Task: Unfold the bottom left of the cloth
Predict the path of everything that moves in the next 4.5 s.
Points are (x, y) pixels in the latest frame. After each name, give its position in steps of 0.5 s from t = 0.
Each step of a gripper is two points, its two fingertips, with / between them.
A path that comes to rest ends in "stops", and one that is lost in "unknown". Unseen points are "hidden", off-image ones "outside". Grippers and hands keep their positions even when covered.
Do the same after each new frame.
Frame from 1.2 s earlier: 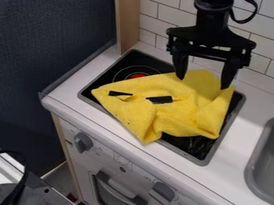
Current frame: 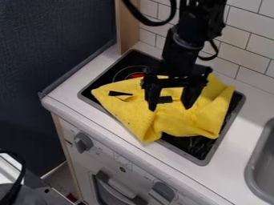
yellow cloth: (170, 105) (170, 105) (170, 105) (169, 105) (169, 105) (162, 110) (158, 112) (157, 114) stops
black robot gripper: (152, 111)/(187, 109) (145, 116)/(172, 114) (139, 121)/(158, 119) (129, 123)/(143, 120) (118, 123)/(127, 119) (100, 145)/(109, 140) (88, 148)/(105, 137) (75, 141)/(108, 120) (76, 115)/(115, 100) (92, 73)/(131, 67)

